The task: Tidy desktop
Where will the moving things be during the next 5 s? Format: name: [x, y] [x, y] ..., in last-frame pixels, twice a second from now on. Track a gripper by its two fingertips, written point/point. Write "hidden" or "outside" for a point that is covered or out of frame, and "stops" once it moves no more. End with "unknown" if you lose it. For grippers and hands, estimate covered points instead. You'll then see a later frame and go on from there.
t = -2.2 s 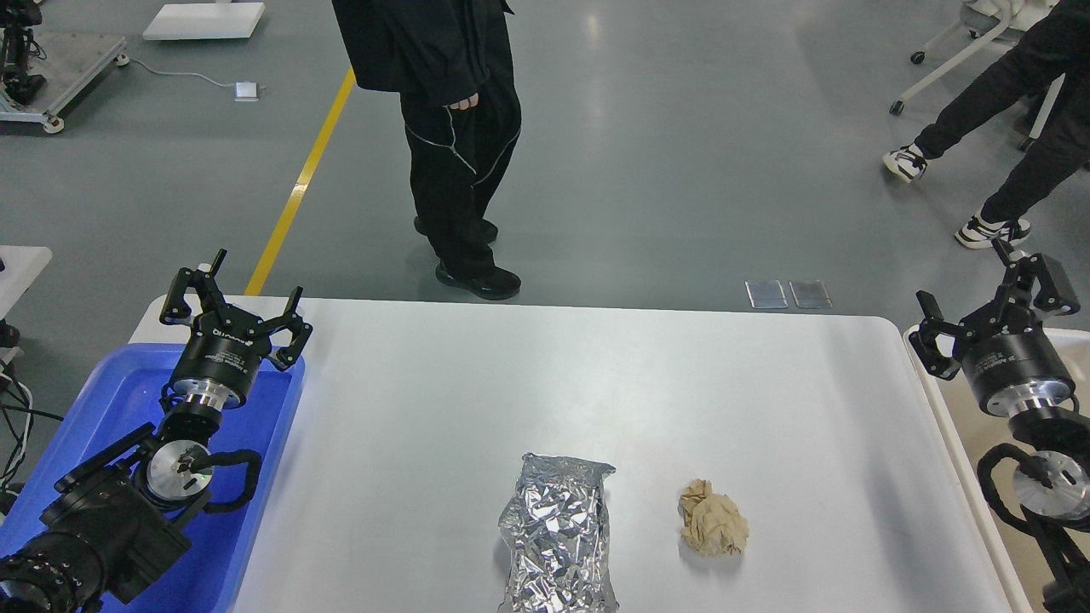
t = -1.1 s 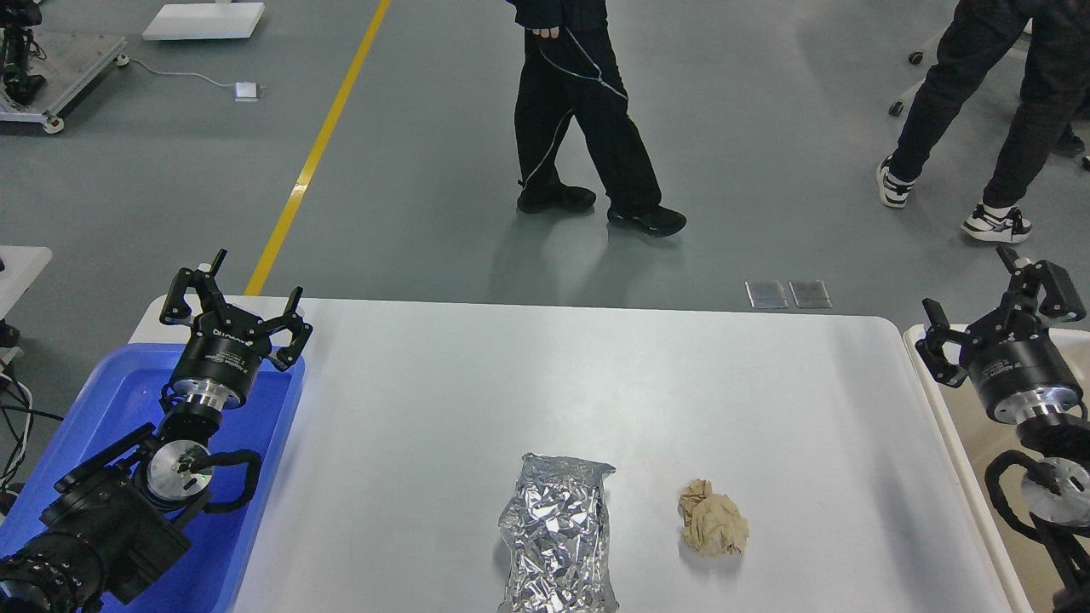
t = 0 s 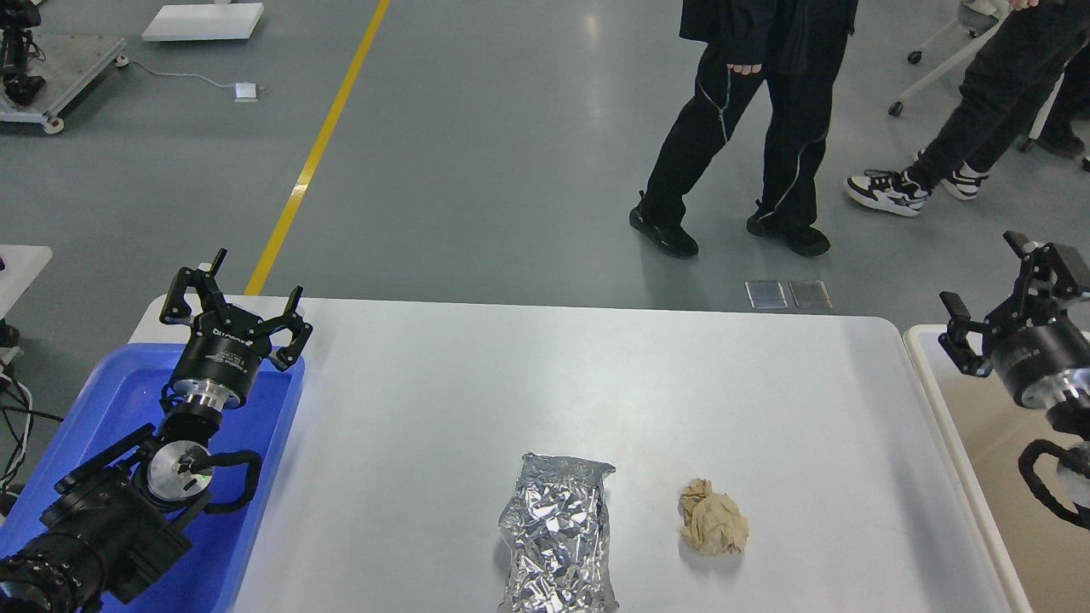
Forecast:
crumpled silver foil bag: [559, 538] [559, 538] [559, 538] [559, 538] [559, 538] [559, 538] [559, 538] [564, 543] [576, 546] [576, 495] [584, 379]
robot's right gripper: [1031, 233]/[965, 286] [901, 230]/[890, 288] [735, 314]/[771, 339] [650, 409]/[693, 410] [592, 489]/[638, 470] [587, 526]/[633, 506] [564, 547]/[611, 526] [582, 533]/[585, 532] [587, 528]/[587, 528] [583, 481]/[583, 481] [598, 358]/[598, 358]

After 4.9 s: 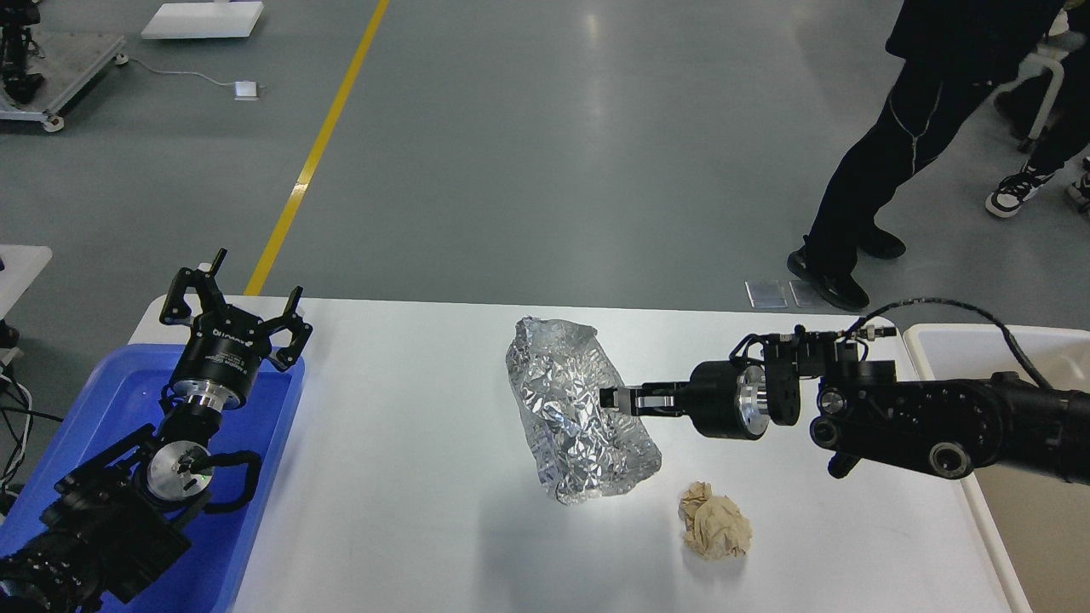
crumpled silver foil bag: [577, 410] [620, 276] [759, 158] [977, 109] [1085, 174] hidden [1083, 402] [1071, 439] [1033, 481] hidden hidden
robot's right gripper: [591, 393]/[591, 393] [629, 267]/[629, 267] [762, 164]/[762, 164] [1039, 114]/[1039, 114] outside outside outside outside outside outside outside

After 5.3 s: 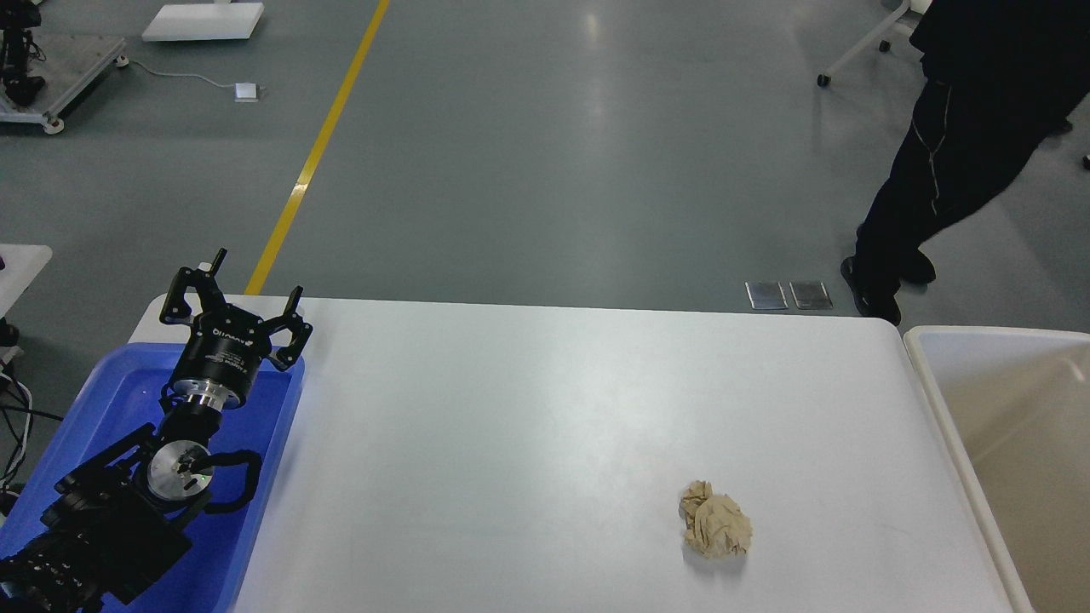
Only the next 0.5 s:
robot's right gripper: outside outside/[1016, 112]

